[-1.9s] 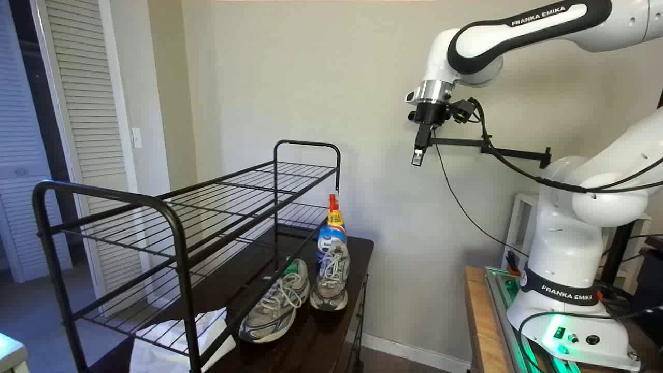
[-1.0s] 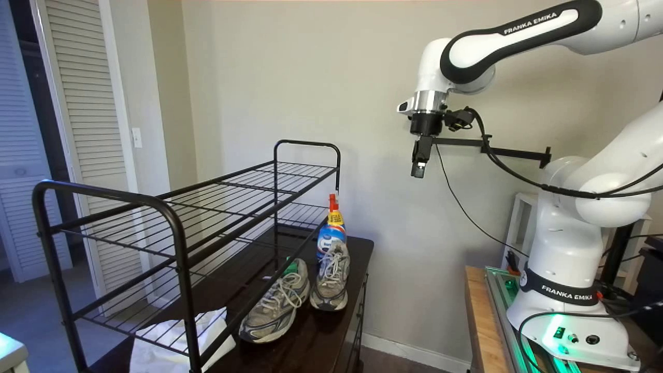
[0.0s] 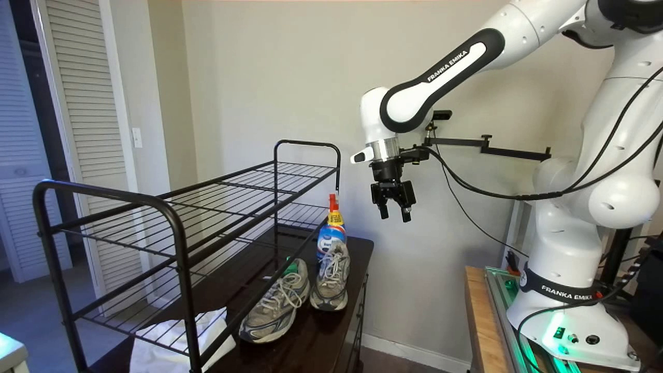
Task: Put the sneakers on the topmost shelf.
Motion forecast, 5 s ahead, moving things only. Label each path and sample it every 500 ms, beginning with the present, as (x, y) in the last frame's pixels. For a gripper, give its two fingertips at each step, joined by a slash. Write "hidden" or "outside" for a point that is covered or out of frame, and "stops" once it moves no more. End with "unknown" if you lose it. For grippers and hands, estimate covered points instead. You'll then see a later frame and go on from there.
grey and blue sneaker: (330, 276) (330, 276) (330, 276) (330, 276) (330, 276) (330, 276) (331, 276) (332, 276) (338, 275) (353, 272) (368, 269)
gripper: (386, 218)/(406, 221) (384, 222)/(407, 224) (381, 233)/(410, 230) (372, 236)/(401, 235) (358, 241)/(385, 248) (351, 252)/(375, 261) (338, 253)/(361, 263) (341, 259)/(361, 267) (345, 265)/(353, 269) (365, 273)/(368, 274) (401, 272)/(404, 273)

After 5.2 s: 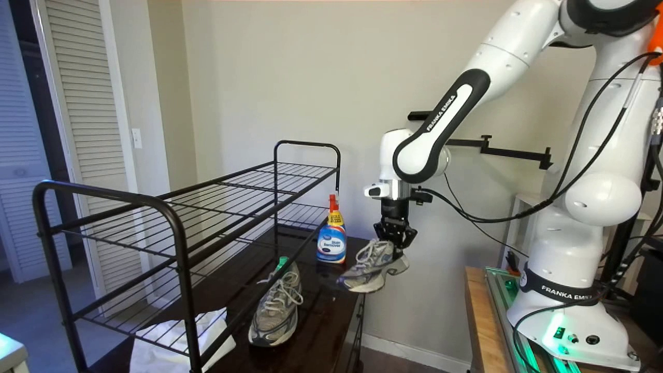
grey and blue sneaker: (374, 267) (359, 226) (359, 204) (345, 167) (332, 154) (327, 154) (322, 152) (309, 152) (291, 147) (276, 144) (273, 150)
gripper: (392, 258)/(395, 259) (379, 212)/(381, 213) (382, 202)/(384, 204) (366, 168)/(367, 170) (357, 149)/(358, 151) (346, 152)/(348, 153) (338, 149)/(339, 151) (327, 154)/(325, 155) (296, 143)/(294, 143) (287, 142)/(284, 143) (279, 148)/(277, 149)

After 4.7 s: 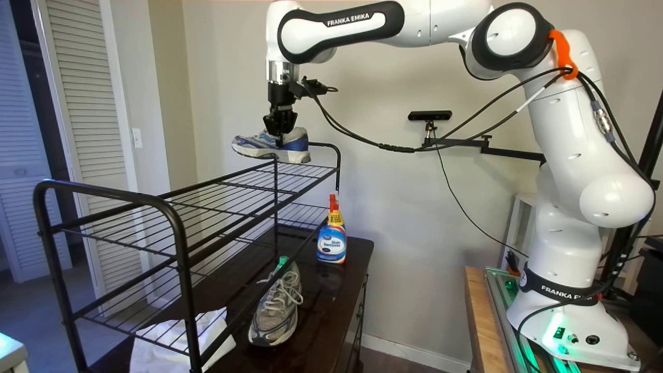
grey and blue sneaker: (272, 146) (274, 152) (276, 159) (279, 166) stops
gripper: (282, 145)/(280, 146) (280, 148)/(278, 149) (286, 159)/(284, 160) (289, 166)/(286, 168) (291, 156)/(280, 162) (293, 119)/(277, 129) (304, 87)/(289, 99) (327, 101)/(323, 113) (342, 146)/(351, 156) (343, 150)/(354, 160) (367, 187)/(383, 198)

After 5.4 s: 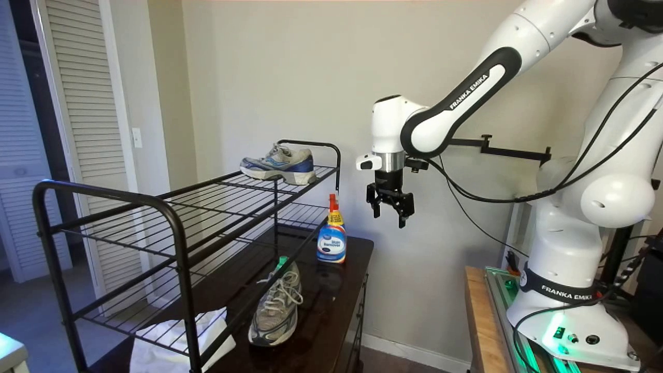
gripper: (377, 217)/(400, 226) (380, 232)/(407, 239) (362, 247)/(393, 255) (351, 257)/(381, 265) (338, 258)/(368, 271) (328, 270)/(358, 286) (320, 263)/(346, 279) (306, 274)/(333, 290) (303, 274)/(329, 289) (298, 262)/(322, 281) (296, 268)/(320, 286)

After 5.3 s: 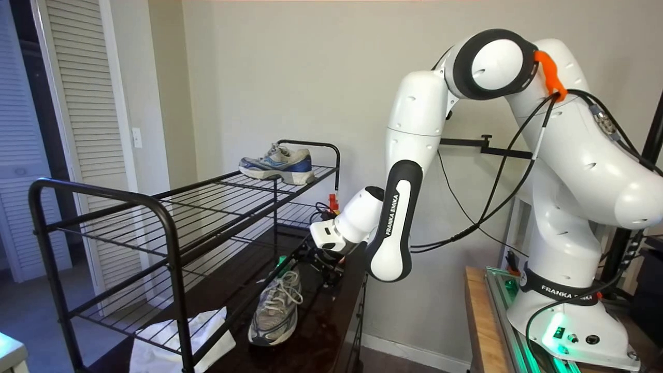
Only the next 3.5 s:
grey sneaker with green insert: (277, 306) (277, 306) (277, 306) (277, 305) (286, 300) (328, 298) (335, 295) (322, 283)
gripper: (292, 270)/(316, 288) (287, 270)/(309, 288) (286, 270)/(299, 281) (292, 276)/(295, 279) (303, 275)/(305, 277) (349, 275)/(352, 277) (350, 263)/(353, 265) (334, 247)/(337, 250)

